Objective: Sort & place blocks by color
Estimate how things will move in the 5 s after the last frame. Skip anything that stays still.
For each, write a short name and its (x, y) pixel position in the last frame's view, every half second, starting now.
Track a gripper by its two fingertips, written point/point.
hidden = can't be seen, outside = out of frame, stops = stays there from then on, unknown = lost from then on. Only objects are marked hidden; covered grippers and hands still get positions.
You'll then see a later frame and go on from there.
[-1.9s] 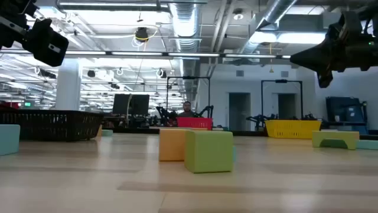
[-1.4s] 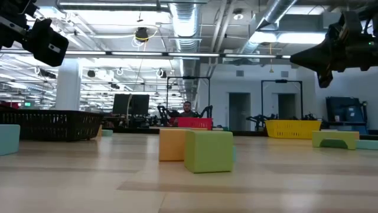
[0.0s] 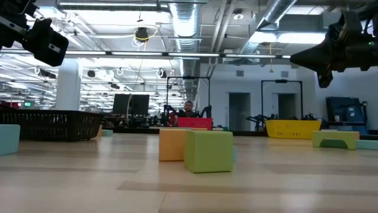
orange rectangular block: (345, 138) (345, 138) (345, 138) (345, 138) (345, 138) (345, 138) (344, 138) (299, 108) (271, 88) (273, 94) hidden
robot's left gripper: (46, 23)/outside (85, 24)/(70, 0) (95, 34)/(90, 16) (111, 29)/(107, 15) (139, 51)/(143, 46) (143, 57)/(146, 53) (142, 59)/(145, 55) (141, 60)/(145, 57) (140, 62)/(146, 60) (142, 66)/(147, 64) (141, 69)/(146, 67)
robot's right gripper: (289, 60)/(289, 63) (289, 60)/(289, 63) (290, 62)/(289, 64) (286, 69)/(287, 73) (321, 105)/(325, 106) (337, 130)/(339, 127) (343, 140)/(344, 137) (296, 108)/(297, 108) (265, 85)/(268, 86) (272, 100)/(276, 99) (282, 114)/(289, 111)

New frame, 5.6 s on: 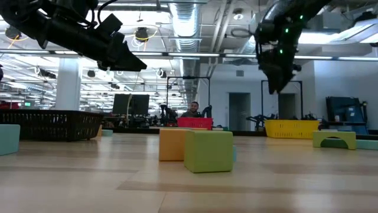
robot's left gripper: (141, 70)/(146, 68) (139, 75)/(144, 73) (139, 76)/(143, 75) (143, 74)/(144, 71) (142, 69)/(141, 64) (143, 70)/(140, 65) (160, 88)/(156, 88) (175, 105)/(174, 109) (173, 110)/(172, 114) (177, 111)/(173, 114) (181, 131)/(177, 136)
robot's right gripper: (269, 93)/(277, 92) (243, 78)/(248, 80) (226, 56)/(227, 64) (223, 44)/(221, 55) (200, 70)/(199, 77) (191, 79)/(191, 87) (221, 78)/(223, 80) (218, 75)/(220, 79) (217, 75)/(220, 78) (216, 73)/(218, 77) (211, 71)/(214, 76)

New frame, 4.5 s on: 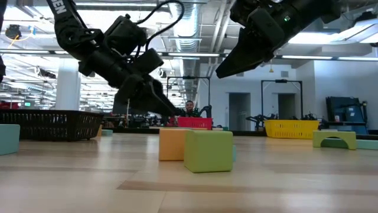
small green block: hidden hidden hidden hidden (121, 81) (78, 82) (48, 95) hidden hidden hidden hidden
robot's left gripper: (177, 111)/(173, 114) (181, 131)/(177, 136) (175, 136)/(172, 140) (174, 114)/(173, 115) (118, 81)/(118, 80) (74, 89)/(76, 86) (44, 100)/(48, 99) (55, 99)/(62, 98) (126, 73)/(133, 71) (150, 66)/(154, 56) (133, 79)/(144, 72)
robot's right gripper: (216, 73)/(218, 77) (211, 71)/(214, 76) (211, 72)/(214, 76) (211, 72)/(214, 76) (203, 59)/(205, 62) (198, 60)/(200, 62) (199, 65)/(201, 67) (203, 66)/(204, 67) (205, 62)/(205, 65) (202, 46)/(205, 53) (219, 62)/(226, 71)

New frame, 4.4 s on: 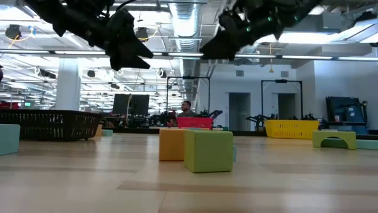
flat teal block: (105, 133) (105, 133) (105, 133) (105, 133) (105, 133) (105, 133) (105, 133) (105, 133) (112, 126) (157, 104) hidden
robot's left gripper: (150, 66)/(153, 57) (138, 76)/(148, 68) (123, 90)/(130, 85) (128, 88)/(126, 84) (113, 114)/(116, 115) (114, 122)/(110, 125) (106, 130)/(99, 133) (103, 136)/(98, 138) (114, 130)/(113, 131) (176, 96)/(179, 92) (192, 107)/(196, 103)
robot's right gripper: (200, 50)/(202, 57) (220, 62)/(226, 70) (212, 46)/(220, 60) (226, 43)/(232, 58) (249, 43)/(249, 55) (254, 35)/(253, 48) (253, 37)/(251, 49) (253, 37)/(251, 49) (257, 39)/(255, 50) (262, 43)/(266, 49) (258, 49)/(263, 53)

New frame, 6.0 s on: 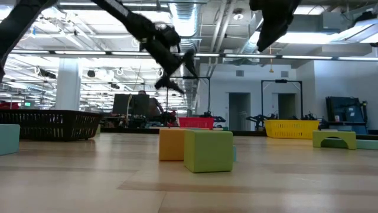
green arch block: (334, 140) (334, 140) (334, 140) (334, 140) (334, 140) (334, 140) (331, 138) (267, 98) (193, 73) (116, 73) (74, 89)
robot's left gripper: (184, 91)/(198, 78) (165, 42)/(175, 32) (151, 37)/(157, 20) (131, 51)/(131, 38) (140, 36)/(137, 21) (140, 44)/(141, 29) (140, 46)/(142, 33) (139, 46)/(142, 32) (116, 75)/(124, 65) (107, 74)/(116, 68) (114, 53)/(121, 46)
robot's right gripper: (258, 47)/(260, 52) (239, 30)/(238, 39) (243, 20)/(241, 34) (278, 40)/(288, 49) (312, 92)/(318, 95) (324, 125)/(326, 126) (328, 139)/(328, 138) (293, 110)/(294, 113) (191, 62)/(193, 70) (109, 63)/(115, 71) (71, 77)/(78, 85)

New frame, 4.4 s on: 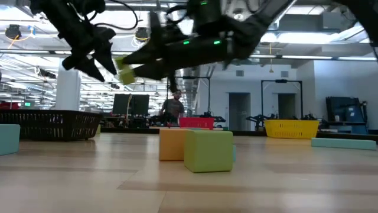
green arch block: (125, 70) (82, 86) (62, 104) hidden hidden hidden hidden hidden hidden hidden hidden
robot's left gripper: (105, 80)/(115, 74) (114, 54)/(122, 47) (112, 55)/(119, 48) (110, 56)/(117, 50) (95, 88)/(105, 88) (83, 111)/(98, 111) (82, 127)/(101, 126) (83, 129)/(102, 128) (82, 128)/(95, 128) (83, 135)/(91, 136) (160, 73)/(163, 66)
robot's right gripper: (124, 62)/(128, 70) (75, 72)/(82, 80) (69, 80)/(80, 92) (86, 64)/(98, 85) (197, 50)/(201, 60) (254, 51)/(255, 61) (269, 52)/(268, 63) (268, 53)/(266, 63) (259, 44)/(260, 58) (260, 39)/(261, 55) (248, 37)/(253, 50)

